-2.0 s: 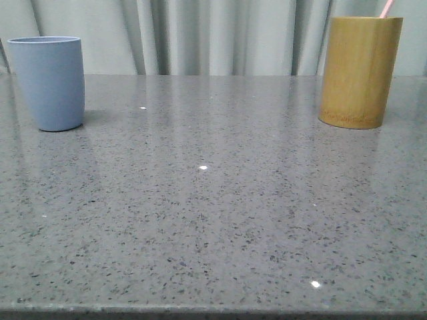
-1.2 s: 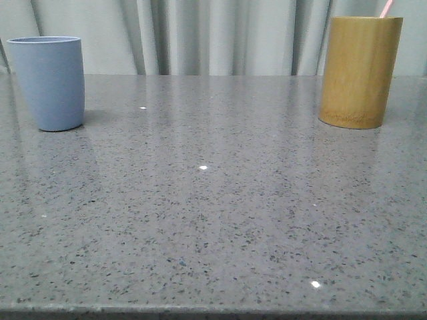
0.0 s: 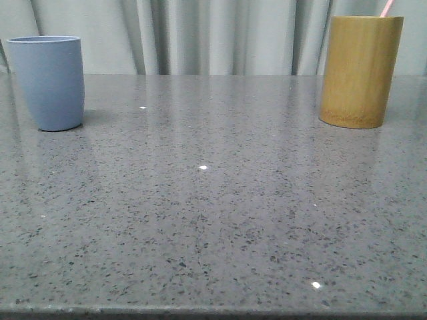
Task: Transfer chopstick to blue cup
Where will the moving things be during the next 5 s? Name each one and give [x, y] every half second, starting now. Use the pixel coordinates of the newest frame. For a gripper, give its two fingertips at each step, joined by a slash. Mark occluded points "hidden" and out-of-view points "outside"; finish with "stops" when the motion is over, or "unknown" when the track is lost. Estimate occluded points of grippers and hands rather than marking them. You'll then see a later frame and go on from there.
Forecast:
blue cup: [51, 83] [51, 83] [51, 83] [51, 83] [51, 83] [51, 83] [44, 82] [74, 77] [118, 79] [153, 81] [153, 82]
black gripper: outside outside outside outside [0, 8]/[25, 3] [0, 65]/[45, 59] [11, 64]/[21, 61] [37, 64]/[47, 60] [85, 63]/[94, 59] [123, 62]/[132, 59] [123, 64]/[133, 60]

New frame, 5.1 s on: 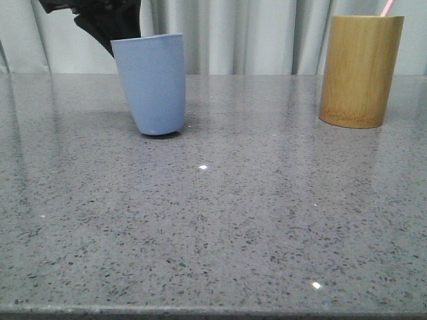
blue cup: [153, 83] [161, 86] [165, 87] stops
black gripper: [123, 64]/[133, 61] [125, 65]/[149, 61] [114, 40]/[163, 36] [106, 3]/[157, 0] outside outside outside outside outside outside outside

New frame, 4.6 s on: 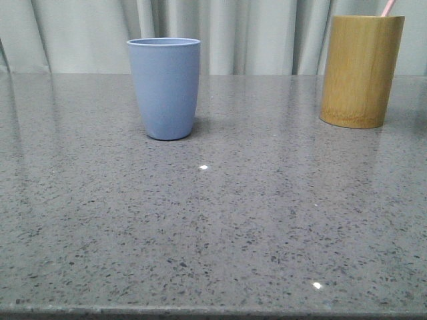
pink chopstick: [378, 32] [378, 32] [378, 32] [378, 32] [379, 31] [405, 9] hidden hidden [183, 5] [181, 14] [174, 26]
bamboo holder: [360, 72] [360, 72] [360, 72] [360, 72] [360, 72] [382, 73] stops

